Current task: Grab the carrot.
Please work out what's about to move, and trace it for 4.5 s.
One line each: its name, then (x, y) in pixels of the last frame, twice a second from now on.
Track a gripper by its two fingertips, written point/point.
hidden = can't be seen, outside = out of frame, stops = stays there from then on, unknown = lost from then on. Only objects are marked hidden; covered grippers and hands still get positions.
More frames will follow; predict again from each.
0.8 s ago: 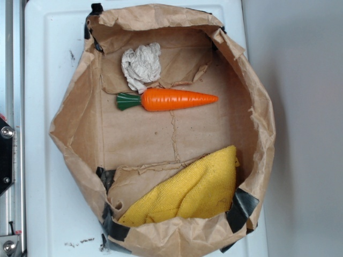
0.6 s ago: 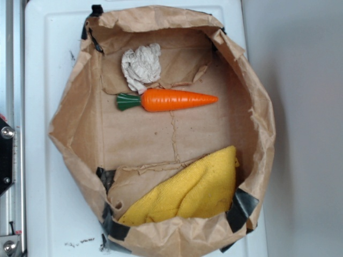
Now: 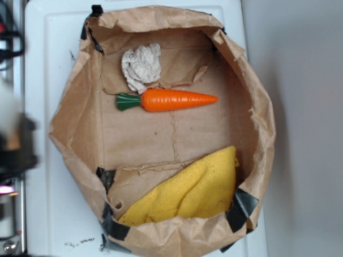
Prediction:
orange toy carrot: (166, 100) (166, 100) (166, 100) (166, 100) (166, 100) (166, 103) (166, 114) (161, 117) (134, 116) (104, 116)
black robot gripper: outside (159, 67)/(153, 120) (188, 67)/(181, 118) (174, 74)/(169, 120) (189, 80)/(183, 121) (204, 87)/(199, 124) (220, 95)/(213, 127) (206, 106)/(203, 127) (179, 109)/(175, 127) (152, 109)/(149, 127)

